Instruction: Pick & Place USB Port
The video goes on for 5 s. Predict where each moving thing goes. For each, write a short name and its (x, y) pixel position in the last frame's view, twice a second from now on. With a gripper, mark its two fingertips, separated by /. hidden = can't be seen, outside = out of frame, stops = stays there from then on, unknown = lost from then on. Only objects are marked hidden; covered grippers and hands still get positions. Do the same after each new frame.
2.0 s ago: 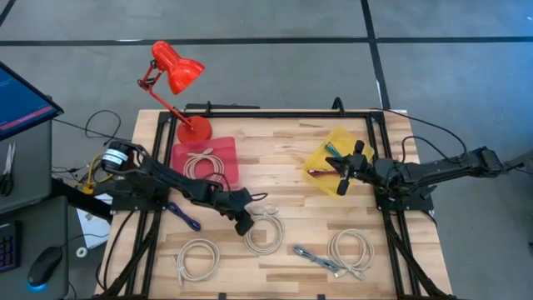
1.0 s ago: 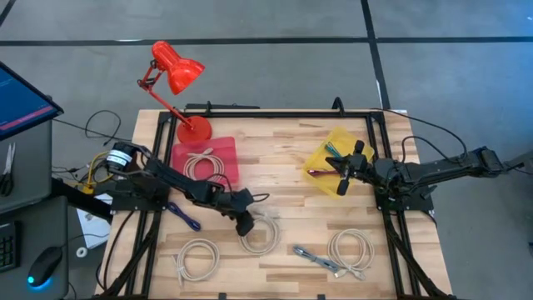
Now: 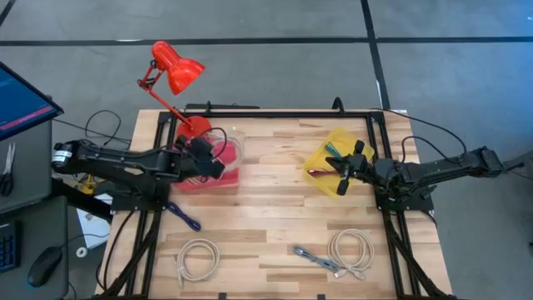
coiled white cable: (223, 151) (209, 155) (207, 160) stops
robot's left gripper: (212, 145)/(213, 146) (196, 151)/(196, 151) (192, 153)/(195, 155) (190, 152)/(197, 155) (190, 150)/(197, 154) (198, 147)/(202, 151) (206, 147)/(209, 150) (213, 158)/(215, 163) (216, 174)/(217, 179) (216, 174)/(217, 179) (217, 182)/(216, 187)
robot's right gripper: (326, 158)/(326, 158) (326, 158)/(326, 158) (326, 158)/(326, 158) (324, 160)/(324, 159) (321, 162)/(322, 162) (320, 159)/(320, 159) (319, 160)/(320, 160) (317, 179)/(317, 179) (318, 178)/(318, 178) (318, 172)/(318, 172) (318, 169)/(318, 169)

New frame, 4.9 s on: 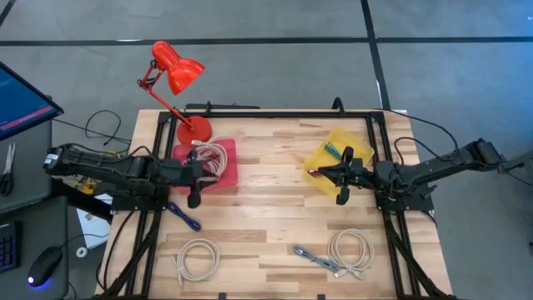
robot's left gripper: (218, 177)/(218, 182) (209, 194)/(209, 194) (206, 213)/(206, 213) (204, 217)/(204, 219) (203, 220)/(202, 224) (199, 226)/(197, 230) (199, 225)/(197, 229) (201, 220)/(200, 224) (202, 218)/(199, 226) (199, 220)/(198, 224) (205, 212)/(205, 212)

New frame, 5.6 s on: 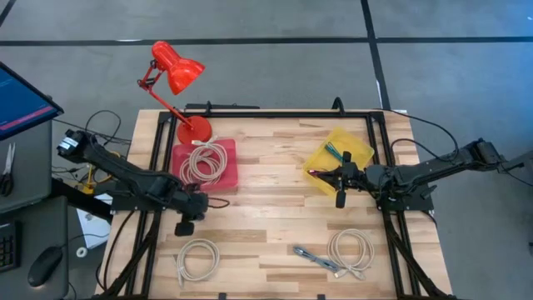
bundled purple cable: hidden hidden hidden hidden (226, 198) (241, 182) (248, 172) stops
robot's left gripper: (201, 216)/(200, 218) (198, 211)/(197, 220) (196, 209)/(195, 219) (200, 214)/(200, 215) (230, 204)/(230, 205) (258, 178)/(258, 179) (260, 169)/(260, 171) stops
robot's right gripper: (317, 176)/(317, 175) (317, 176)/(317, 175) (317, 176)/(317, 176) (317, 176)/(317, 176) (317, 176)/(317, 176) (317, 176)/(317, 176) (314, 166)/(315, 163) (292, 169)/(296, 160) (261, 180)/(264, 169) (255, 180)/(256, 169) (254, 177)/(255, 171)

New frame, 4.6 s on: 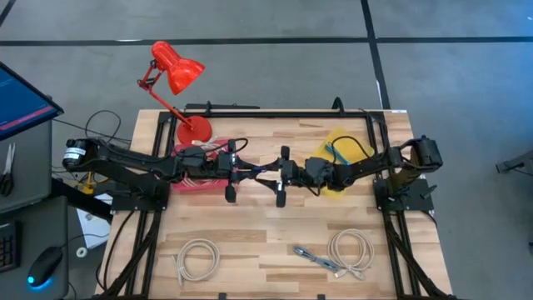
bundled purple cable: (248, 171) (248, 172) (250, 175) (265, 167) (286, 159) (319, 155) (330, 158) (332, 162) (332, 170) stops
robot's left gripper: (260, 169)/(260, 171) (260, 169)/(260, 171) (260, 166)/(260, 173) (259, 164)/(260, 174) (245, 164)/(245, 172) (237, 166)/(237, 172) stops
robot's right gripper: (255, 180)/(256, 169) (255, 176)/(255, 172) (255, 174)/(255, 174) (261, 170)/(261, 170) (284, 159)/(284, 159) (318, 157)/(318, 157) (333, 164)/(333, 164) (338, 165)/(338, 165) (329, 166)/(333, 161) (311, 181)/(312, 177) (310, 182)/(310, 177)

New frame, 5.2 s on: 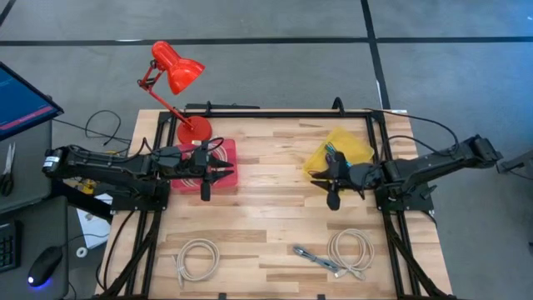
coiled white cable: (351, 253) (351, 253) (351, 253) (350, 252) (348, 250) (345, 247) (340, 237) (326, 215) (306, 196) (284, 183) (269, 176)
robot's left gripper: (234, 166)/(234, 171) (234, 166)/(234, 171) (234, 166)/(234, 171) (233, 166)/(234, 172) (233, 166)/(234, 172) (233, 166)/(234, 172) (233, 166)/(234, 172) (233, 166)/(234, 172) (235, 166)/(235, 171) (246, 173)/(246, 179) (249, 174)/(249, 180)
robot's right gripper: (310, 182)/(311, 178) (325, 195)/(326, 191) (345, 215)/(346, 212) (355, 232)/(357, 228) (354, 236)/(356, 232) (356, 234)/(356, 234) (349, 222)/(349, 222) (331, 186)/(331, 186) (313, 173)/(313, 173) (293, 166)/(293, 166) (274, 158)/(274, 158)

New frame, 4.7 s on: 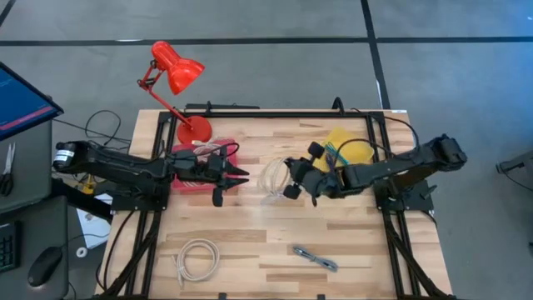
coiled white cable: (274, 178) (265, 175) (264, 174) (263, 178) (263, 181) (262, 178) (263, 175) (264, 171) (262, 170) (255, 167) (244, 162)
robot's left gripper: (249, 175)/(249, 180) (249, 174)/(249, 179) (249, 171)/(249, 179) (249, 169)/(249, 177) (249, 168)/(249, 176) (249, 168)/(249, 176) (249, 170)/(249, 178) (249, 173)/(249, 175) (249, 174)/(249, 174) (249, 171)/(249, 172) (248, 166)/(248, 167)
robot's right gripper: (285, 160)/(285, 160) (273, 157)/(273, 157) (270, 155)/(270, 155) (269, 162)/(269, 161) (269, 163)/(269, 163) (267, 158)/(267, 158) (269, 151)/(269, 151) (269, 151)/(269, 151) (268, 153)/(270, 151) (275, 172)/(279, 160) (301, 186)/(305, 173)

